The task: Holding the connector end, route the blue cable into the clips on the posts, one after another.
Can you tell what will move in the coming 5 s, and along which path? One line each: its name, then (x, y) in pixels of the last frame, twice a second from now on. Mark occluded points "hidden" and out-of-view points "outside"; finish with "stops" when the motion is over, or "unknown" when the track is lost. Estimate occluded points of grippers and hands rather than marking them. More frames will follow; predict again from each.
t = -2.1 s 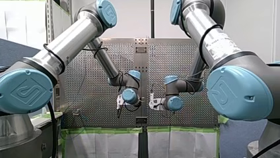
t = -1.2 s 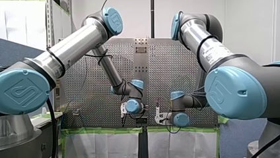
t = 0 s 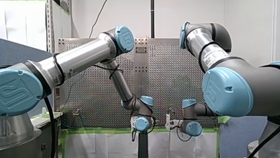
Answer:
blue cable: (102, 93) (105, 92) (108, 90) (108, 89) (108, 89) (109, 88) (110, 88) (111, 87) stops
robot's left gripper: (154, 121) (157, 122) (158, 121) (162, 120) (162, 119) (165, 118) (165, 118) (170, 116) stops
robot's right gripper: (176, 125) (180, 124) (188, 123) (187, 123) (186, 121) (186, 117) (189, 116) (190, 115) (191, 114) (192, 112) (191, 111)

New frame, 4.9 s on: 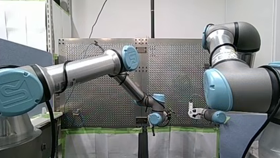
robot's left gripper: (169, 115) (169, 112) (168, 112) (165, 113) (164, 110) (162, 109) (163, 109) (163, 112) (170, 112) (171, 117) (171, 113)
robot's right gripper: (191, 111) (191, 110) (191, 109) stops

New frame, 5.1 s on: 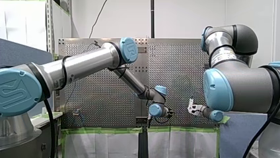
robot's left gripper: (171, 114) (172, 114) (171, 113) (171, 113) (171, 113) (172, 109) (168, 99) (165, 91) (162, 84) (158, 81) (153, 78)

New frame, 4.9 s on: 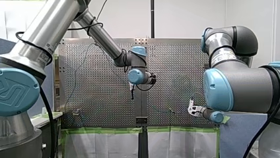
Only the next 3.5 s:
robot's left gripper: (154, 78) (149, 75) (144, 73) (138, 70) (138, 68) stops

